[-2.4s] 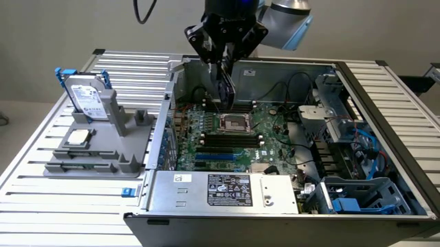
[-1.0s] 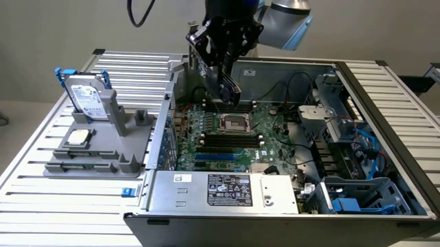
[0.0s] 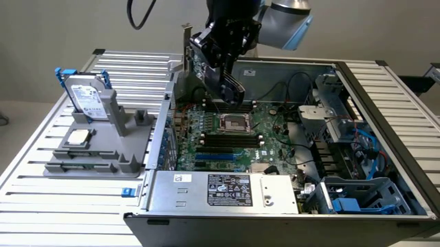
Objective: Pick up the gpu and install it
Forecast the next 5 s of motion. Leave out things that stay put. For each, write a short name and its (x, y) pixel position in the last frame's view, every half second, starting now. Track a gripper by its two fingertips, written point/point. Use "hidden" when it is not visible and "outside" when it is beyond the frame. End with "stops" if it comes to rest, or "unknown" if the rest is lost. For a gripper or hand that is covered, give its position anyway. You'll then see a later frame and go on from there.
gripper: (224, 75)/(217, 79) (226, 75)/(220, 79) (229, 75)/(223, 79) (228, 76)/(223, 80) (227, 76)/(223, 80) (227, 76)/(223, 81) (229, 75)/(225, 80) stops

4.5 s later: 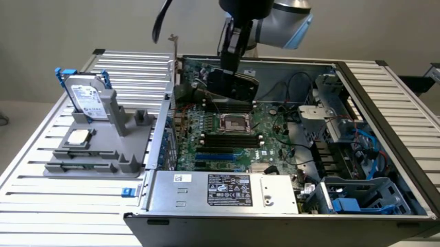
graphics card with black cooler: (216, 78) (216, 79) (217, 79) (218, 80) (219, 82) (219, 85) (219, 90) (219, 95) (219, 102) (219, 108) (219, 113)
gripper: (228, 75)/(227, 81) (228, 75)/(227, 81) (229, 75)/(228, 81) (230, 76)/(230, 81) (232, 76)/(232, 82) (232, 79)/(233, 85) (232, 84)/(233, 89) (232, 89)/(233, 95) (232, 95)/(232, 101) (232, 102)/(233, 108) (232, 107)/(232, 114)

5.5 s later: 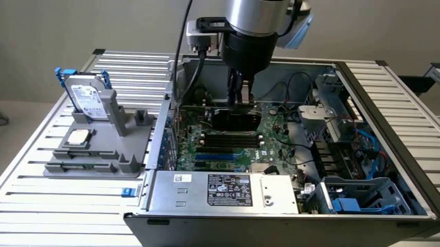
graphics card with black cooler: (219, 118) (218, 121) (217, 124) (216, 127) (214, 130) (214, 133) (213, 135) (212, 138) (212, 141) stops
gripper: (231, 112)/(232, 118) (230, 115)/(230, 122) (227, 119)/(228, 125) (227, 122)/(227, 128) (226, 124)/(226, 130) (224, 129)/(224, 135) (224, 130)/(224, 137) (224, 132)/(224, 138) (223, 133)/(224, 140) stops

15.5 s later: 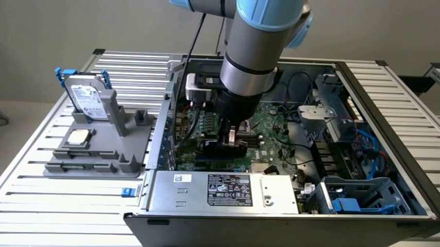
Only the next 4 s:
gripper: (219, 144)/(220, 150) (220, 144)/(220, 150) (220, 144)/(220, 150) (220, 144)/(220, 150) (220, 143)/(220, 152) (220, 140)/(220, 154) (220, 135)/(220, 149) (220, 129)/(221, 143) (220, 126)/(221, 141)

